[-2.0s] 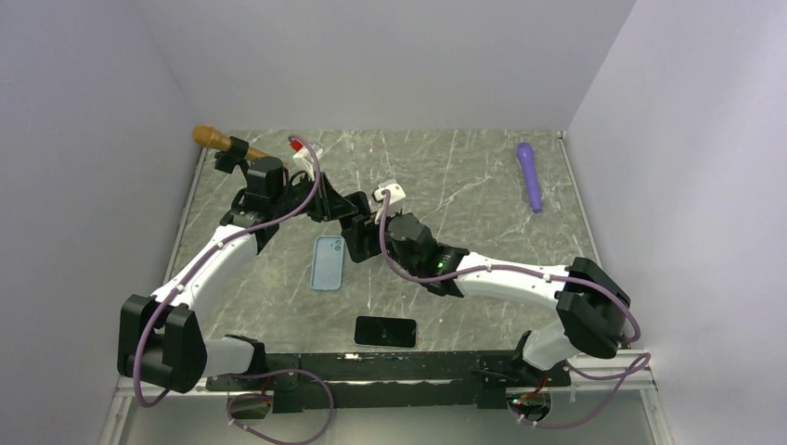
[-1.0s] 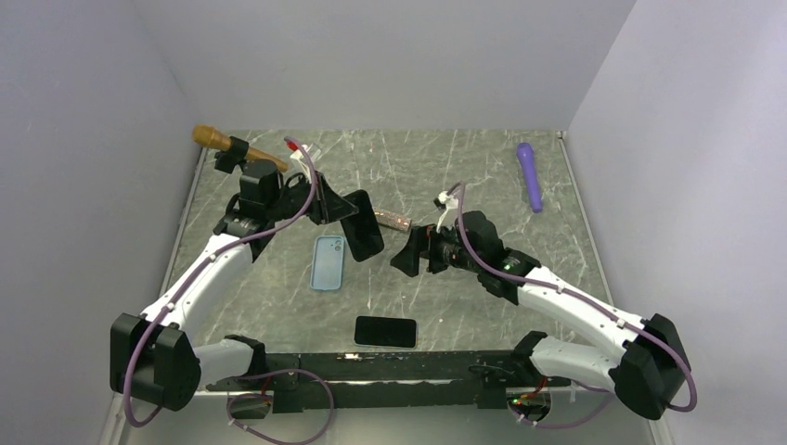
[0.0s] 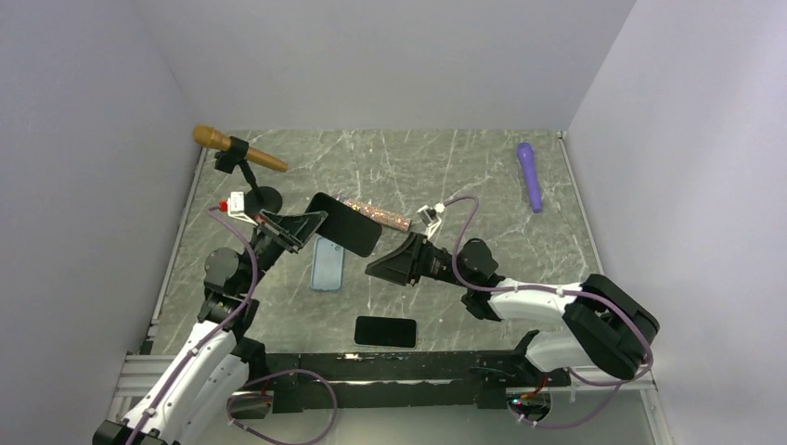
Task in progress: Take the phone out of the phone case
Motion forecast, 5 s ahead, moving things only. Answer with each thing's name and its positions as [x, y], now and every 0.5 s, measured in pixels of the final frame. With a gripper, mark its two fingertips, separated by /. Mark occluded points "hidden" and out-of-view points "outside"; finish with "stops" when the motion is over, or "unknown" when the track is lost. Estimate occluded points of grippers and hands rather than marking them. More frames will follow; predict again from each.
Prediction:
black smartphone: [343, 224] [341, 223] [342, 221] [346, 226] [343, 222] [353, 209] [355, 205] [358, 225] [361, 233] [360, 243] [349, 267]
black phone case: [343, 224] [341, 223] [342, 221] [346, 226] [343, 222] [353, 209] [355, 205] [358, 225] [361, 233] [360, 243] [349, 267]
robot's left gripper: [324, 211]/[324, 211] [320, 210]/[320, 210] [320, 210]/[320, 209] [328, 216]/[327, 215] [323, 209]/[322, 207] [334, 199]/[334, 198] [347, 184]/[348, 185] [354, 211]/[354, 212] [357, 214]/[357, 216] [360, 224]/[360, 226] [353, 245]/[352, 247]
robot's right gripper: [366, 268]/[366, 265] [356, 258]/[355, 257] [352, 258]/[352, 257] [357, 267]/[358, 264] [356, 259]/[356, 255] [366, 262]/[369, 254] [388, 269]/[409, 254] [385, 273]/[394, 257] [379, 272]/[379, 265] [376, 275]/[375, 272] [362, 305]/[360, 301]

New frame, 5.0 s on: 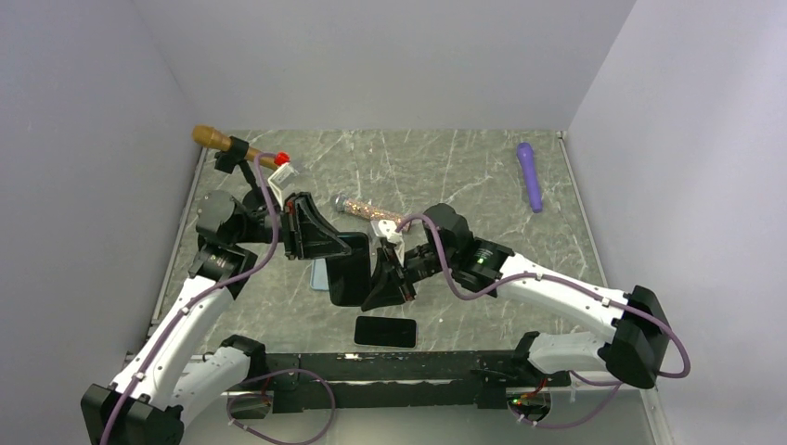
black smartphone: [348, 269] [350, 272] [355, 268] [351, 266] [351, 245] [332, 240] [332, 248] stops
black phone case: [348, 269] [350, 272] [355, 268] [351, 266] [351, 245] [332, 240] [332, 248] stops
robot's left gripper: [353, 246]/[352, 249] [358, 248]/[356, 251] [367, 236]/[366, 237] [371, 225]/[370, 226] [362, 205]/[362, 205] [327, 201]/[328, 201] [327, 211]/[328, 211] [330, 213]/[331, 212] stops
robot's right gripper: [361, 306]/[359, 302] [363, 309]/[361, 304] [365, 304]/[364, 298] [360, 295]/[359, 289] [369, 274]/[374, 264] [370, 286]/[377, 275] [363, 279]/[367, 272] [357, 278]/[359, 274] [363, 272]/[366, 270] [358, 276]/[360, 273] [344, 272]/[344, 271]

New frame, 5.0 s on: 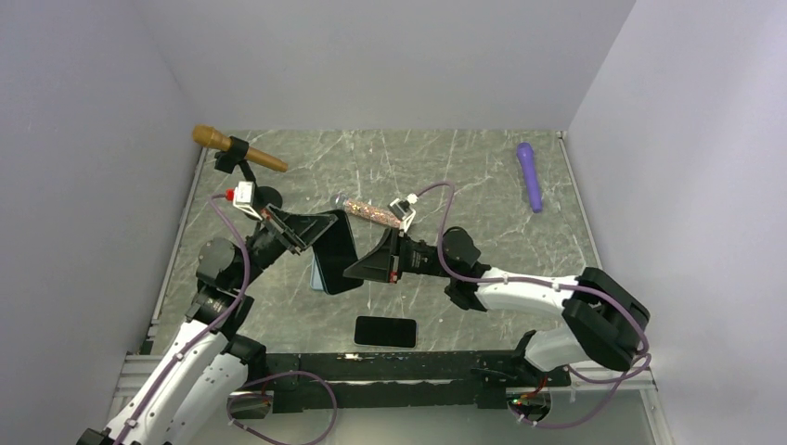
black smartphone: [336, 252] [350, 241] [358, 248] [358, 248] [359, 247] [358, 244] [357, 245] [364, 249] [384, 246] [388, 247] [395, 247]
black phone case: [336, 252] [350, 241] [358, 248] [358, 248] [359, 247] [358, 244] [353, 241] [337, 242] [308, 251] [297, 256] [298, 257]
robot's left gripper: [334, 215]/[335, 215] [328, 231]/[339, 237] [333, 247]/[342, 264] [340, 257]/[345, 273] [342, 259]/[346, 271] [344, 257]/[350, 268] [346, 254]/[349, 258] [330, 259]/[332, 259] [299, 262]/[301, 262] [288, 265]/[290, 265] [287, 262]/[292, 263]
robot's right gripper: [344, 270]/[344, 270] [358, 259]/[358, 259] [368, 267]/[367, 267] [369, 267]/[368, 267] [369, 267]/[368, 266] [369, 264]/[368, 264] [364, 264]/[364, 264] [374, 264]/[374, 264] [392, 263]/[392, 263] [396, 263]/[396, 263] [403, 257]/[404, 257]

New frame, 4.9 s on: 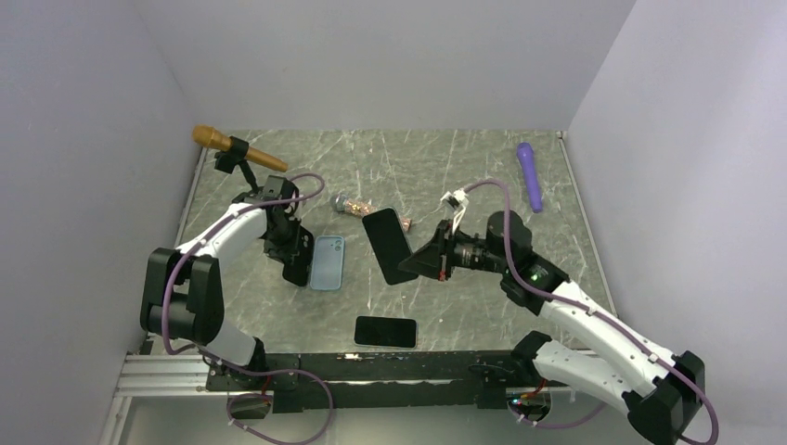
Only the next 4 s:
black smartphone: [391, 246] [420, 252] [404, 287] [388, 298] [389, 298] [387, 292] stops
robot's left gripper: [289, 263]/[291, 263] [265, 253]/[300, 254] [255, 194]/[294, 191] [210, 181]/[254, 171] [211, 182]/[254, 171] [211, 182]/[253, 171] [213, 182]/[253, 171] [220, 184]/[260, 175] [213, 189]/[254, 183]
robot's right gripper: [401, 262]/[401, 262] [434, 265]/[435, 264] [419, 293]/[419, 292] [404, 299]/[405, 298] [405, 300]/[405, 295] [399, 295]/[403, 274] [402, 262]/[421, 230] [478, 207]/[519, 218] [556, 203]/[591, 220]

